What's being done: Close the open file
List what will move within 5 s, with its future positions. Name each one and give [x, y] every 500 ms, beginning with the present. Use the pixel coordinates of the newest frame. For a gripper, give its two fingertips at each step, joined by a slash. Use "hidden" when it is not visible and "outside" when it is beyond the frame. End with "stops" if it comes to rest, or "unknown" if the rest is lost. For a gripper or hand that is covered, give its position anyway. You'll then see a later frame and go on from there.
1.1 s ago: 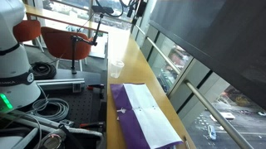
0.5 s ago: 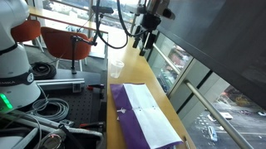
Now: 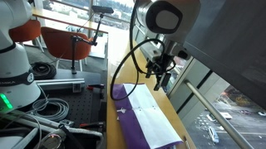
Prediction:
purple file folder: [142, 115] [142, 115] [142, 115] [142, 115] [142, 115] [142, 115] [142, 115] [141, 114] [139, 111] [143, 112] [149, 115]
gripper: [155, 90]/[148, 78] [166, 106]/[157, 93] [178, 125]/[168, 109] [180, 142]/[171, 123] [176, 146]/[168, 127] [175, 147]/[167, 129] [173, 147]/[166, 130] [170, 141]/[167, 132] [169, 135]/[169, 135] [176, 126]/[176, 126] [193, 113]/[193, 113]

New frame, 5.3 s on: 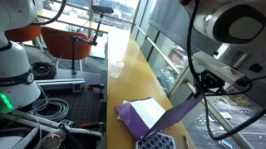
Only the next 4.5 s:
purple file folder: [152, 116] [146, 111] [146, 113] [147, 117] [146, 114] [144, 109] [142, 112] stops
gripper: [196, 98]/[196, 98] [182, 90]/[182, 90] [186, 94]/[186, 94] [183, 95]/[182, 95] [176, 90]/[176, 90] [175, 84]/[167, 80] [178, 81]/[164, 74] [170, 78]/[160, 69] [156, 78]/[149, 68] [155, 79]/[148, 69]

